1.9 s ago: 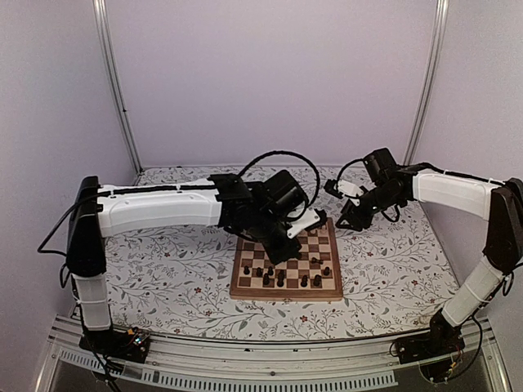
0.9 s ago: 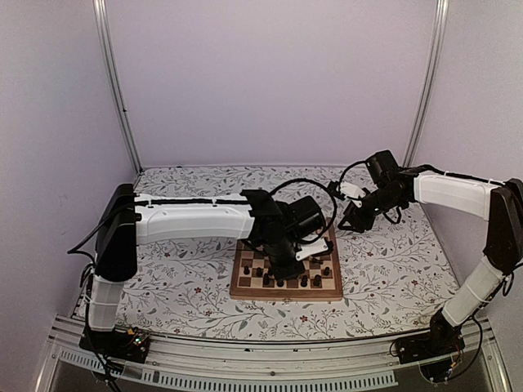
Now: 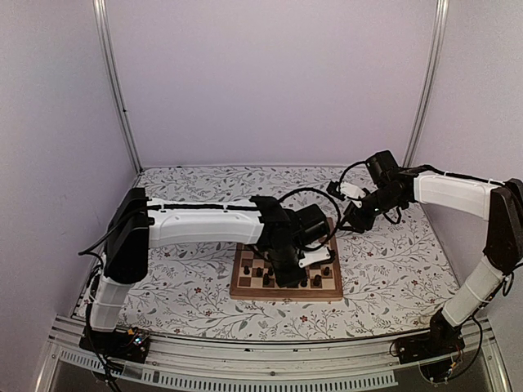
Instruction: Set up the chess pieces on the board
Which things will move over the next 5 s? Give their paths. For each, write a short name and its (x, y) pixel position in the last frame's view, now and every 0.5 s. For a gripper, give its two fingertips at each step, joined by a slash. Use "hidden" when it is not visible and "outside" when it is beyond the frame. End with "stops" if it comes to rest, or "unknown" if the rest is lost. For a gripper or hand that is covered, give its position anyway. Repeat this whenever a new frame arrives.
robot's left gripper: (292, 277)/(295, 285) (294, 271)/(297, 280) (281, 256)/(286, 268) (278, 262)/(284, 273) (279, 270)/(283, 279) (280, 275)/(282, 279) (280, 275)/(282, 281) (279, 269)/(284, 279) (278, 229)/(287, 241) (268, 222)/(279, 233) (257, 214)/(269, 222)
robot's right gripper: (340, 228)/(346, 215) (339, 228)/(345, 215) (339, 228)/(345, 215) (339, 231)/(345, 218) (339, 232)/(345, 219) (339, 233)/(345, 220) (339, 233)/(345, 220) (337, 237)/(342, 225) (324, 254)/(327, 243) (319, 266)/(321, 255) (319, 260)/(320, 256)

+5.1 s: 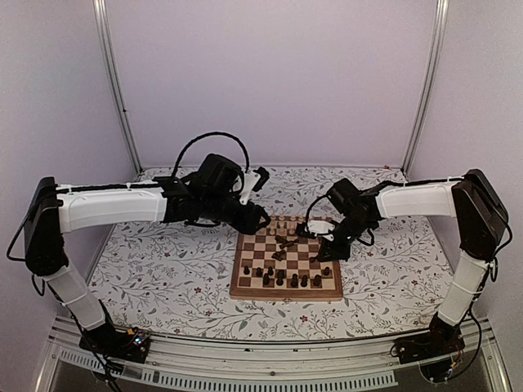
small dark chess piece: (315, 259) (316, 260) (317, 261) (311, 252) (306, 243) (303, 238) (302, 235) (302, 235) (301, 227) (307, 205) (312, 201)
robot's left gripper: (256, 214)/(269, 221) (260, 215)/(272, 222) (259, 215)/(271, 221) (258, 217)/(270, 223) (278, 220)/(288, 222) (290, 226)/(297, 227) (298, 230)/(302, 231) (301, 233)/(303, 233) (296, 227)/(298, 228) (303, 201)/(305, 203) (310, 196)/(312, 198)
robot's right gripper: (319, 261)/(320, 256) (319, 263)/(319, 254) (319, 264)/(318, 256) (318, 261)/(318, 257) (305, 235)/(305, 232) (305, 236)/(305, 233) (305, 236)/(305, 233) (305, 238)/(306, 233) (322, 184)/(325, 173) (316, 202)/(313, 204) (314, 202)/(309, 205)

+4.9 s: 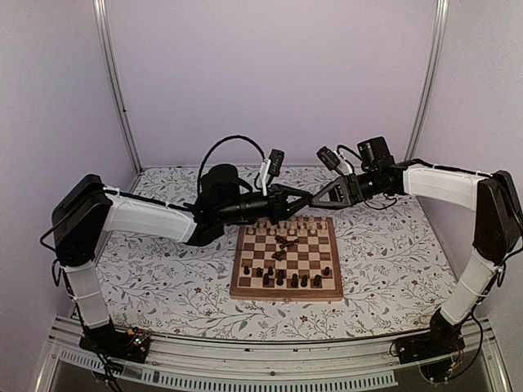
small dark chess piece: (312, 201) (314, 200) (315, 199) (315, 198) (316, 198) (320, 204) (326, 240) (332, 275) (330, 281) stops
robot's left gripper: (309, 196)/(311, 197) (309, 198)/(312, 200) (310, 199)/(312, 201) (310, 197)/(312, 199) (310, 199)/(314, 202) (277, 162)/(287, 167) (233, 159)/(247, 166) (217, 170)/(231, 176) (219, 171)/(233, 177) (221, 172)/(235, 177) (229, 176)/(242, 182)
robot's right gripper: (314, 203)/(309, 205) (318, 199)/(313, 201) (319, 197)/(315, 199) (318, 198)/(315, 200) (316, 199)/(315, 200) (328, 202)/(328, 200) (334, 264)/(334, 260) (333, 278)/(333, 274) (329, 282)/(329, 278) (329, 284)/(328, 276) (338, 263)/(336, 246)

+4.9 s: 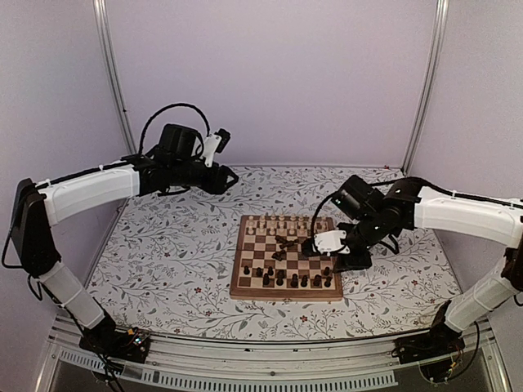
dark chess piece: (279, 256) (279, 256) (279, 256) (279, 256) (277, 256) (278, 251) (277, 249) (268, 258) (259, 266) (255, 271) (255, 271)
robot's left gripper: (225, 174)/(238, 180) (264, 219)/(274, 227) (268, 239)/(277, 248) (277, 245)/(284, 253) (277, 249)/(281, 253) (279, 249)/(281, 251) (282, 236)/(285, 238) (288, 212)/(290, 212) (286, 209)/(288, 210) (253, 226)/(255, 228) (248, 232)/(251, 234)
robot's right gripper: (335, 271)/(333, 255) (338, 229)/(342, 214) (330, 239)/(333, 226) (330, 240)/(333, 227) (330, 240)/(333, 227) (330, 240)/(333, 227) (328, 240)/(332, 227) (317, 208)/(320, 195) (312, 221)/(314, 212) (318, 230)/(320, 219) (319, 231)/(320, 219)

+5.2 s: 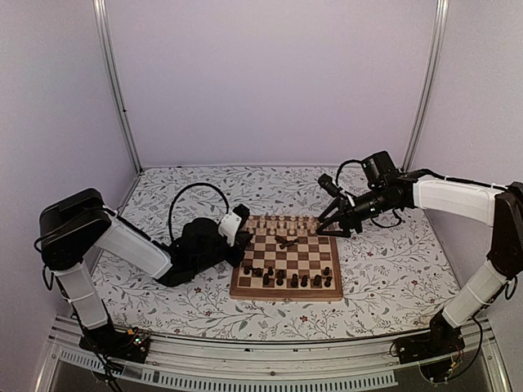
robot's left gripper: (249, 234)/(251, 236) (248, 242)/(250, 243) (247, 243)/(252, 247) (256, 232)/(266, 239) (251, 244)/(259, 251) (251, 252)/(257, 259) (247, 260)/(253, 268) (249, 264)/(254, 270) (250, 257)/(254, 262) (253, 257)/(259, 261) (255, 256)/(261, 261)

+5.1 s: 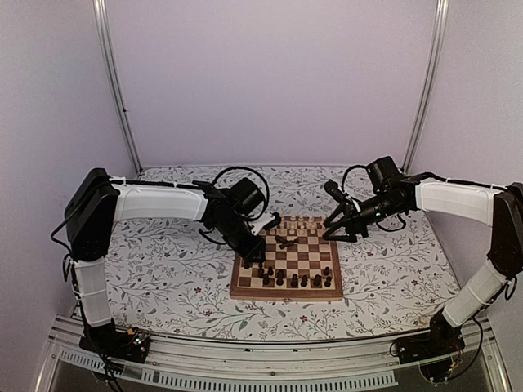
dark chess piece: (261, 265) (260, 267) (257, 271) (250, 287) (248, 289) (247, 289) (248, 289) hidden hidden hidden (240, 282)
robot's left gripper: (257, 256)/(263, 261) (259, 261)/(264, 264) (259, 264)/(261, 265) (259, 259)/(260, 259) (246, 241)/(253, 248) (239, 273)/(247, 282) (243, 282)/(252, 292) (246, 285)/(252, 292) (243, 285)/(249, 292) (242, 288)/(244, 291) (247, 249)/(249, 250)
robot's right gripper: (325, 237)/(326, 225) (325, 237)/(326, 225) (325, 237)/(326, 225) (325, 237)/(326, 226) (325, 238)/(326, 226) (326, 239)/(326, 227) (326, 239)/(326, 227) (326, 239)/(326, 227) (326, 240)/(326, 228) (323, 238)/(323, 226) (301, 253)/(297, 233)

